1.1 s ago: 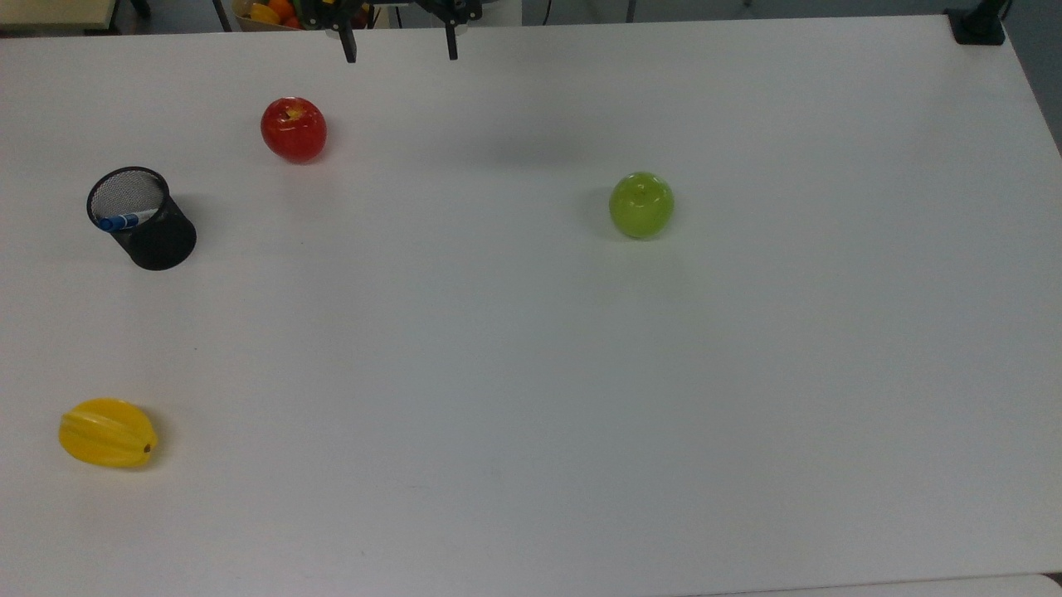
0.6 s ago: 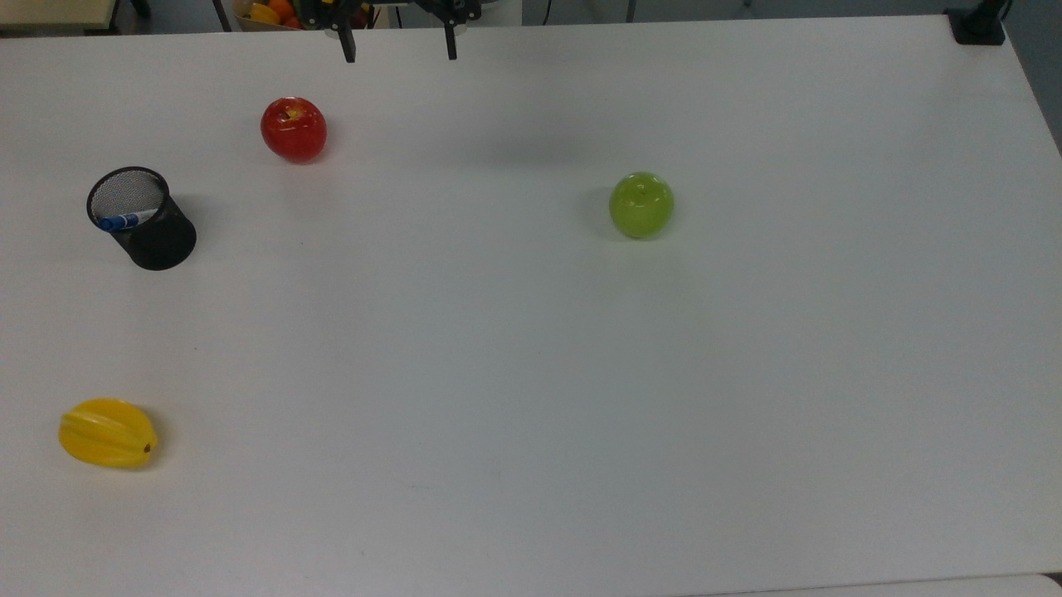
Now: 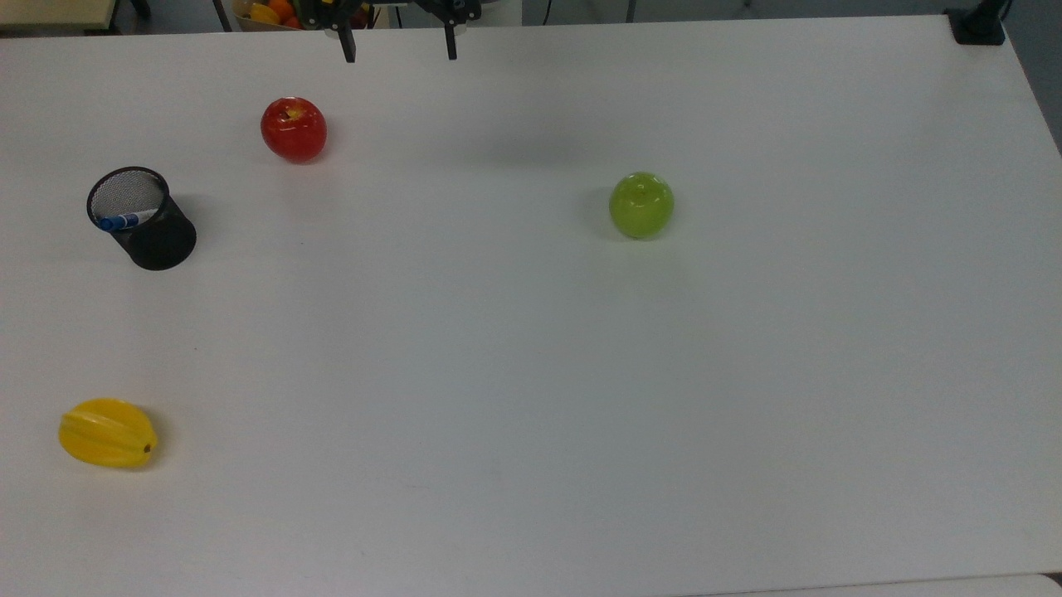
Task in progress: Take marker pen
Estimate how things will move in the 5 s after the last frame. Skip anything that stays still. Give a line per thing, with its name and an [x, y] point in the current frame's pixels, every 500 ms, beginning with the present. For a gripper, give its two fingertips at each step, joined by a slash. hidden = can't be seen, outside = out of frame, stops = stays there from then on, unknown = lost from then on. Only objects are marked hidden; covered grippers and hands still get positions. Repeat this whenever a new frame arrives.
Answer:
blue and white marker pen: [133, 219] [133, 219] [133, 219] [133, 219] [133, 219] [133, 219] [133, 219] [133, 219] [132, 219] [127, 219] [111, 217]
black mesh pen holder: [143, 219] [143, 219] [143, 219] [143, 219] [143, 219] [143, 219] [143, 219] [143, 219] [143, 219] [139, 219] [121, 222]
gripper: [356, 58]/[449, 56] [356, 59]/[448, 56] [351, 58]/[444, 56] [306, 56]/[401, 56] [184, 68]/[284, 80] [99, 114]/[180, 130] [82, 158]/[134, 171] [72, 188]/[120, 201] [67, 208]/[113, 222] [90, 225]/[111, 231] [86, 224]/[103, 229]

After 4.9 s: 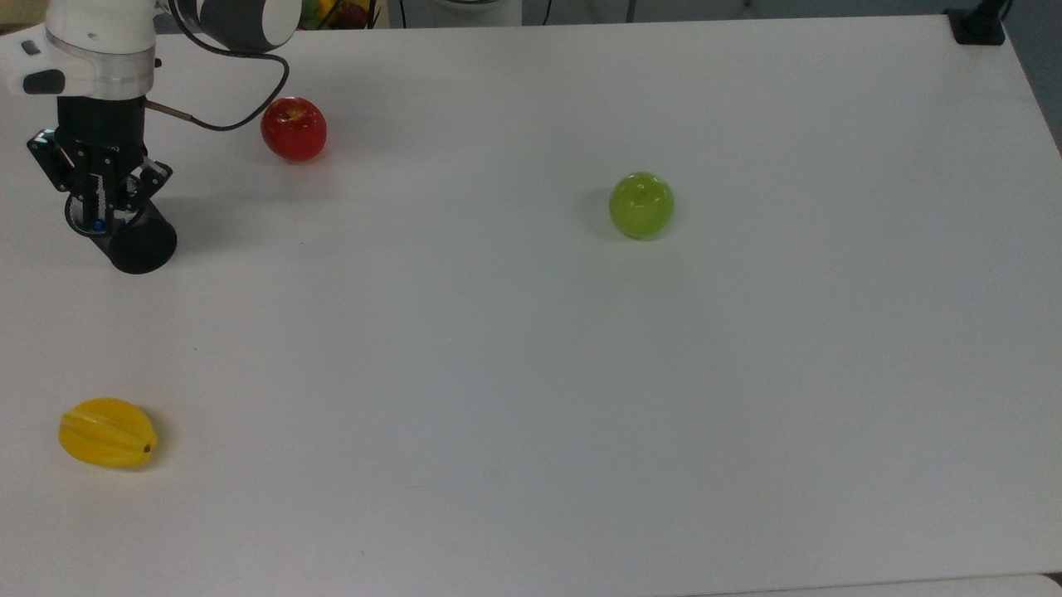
blue and white marker pen: [113, 221] [96, 191] [168, 187] [316, 211] [421, 232] [468, 251] [483, 270] stops
gripper: [91, 227]/[108, 232] [50, 185]/[70, 191] [116, 173]/[136, 178] [290, 208]/[308, 211] [415, 249]/[432, 249] [464, 274]/[480, 274] [451, 277]/[504, 276] [430, 221]/[512, 219] [405, 56]/[495, 58] outside [358, 33]/[450, 29]

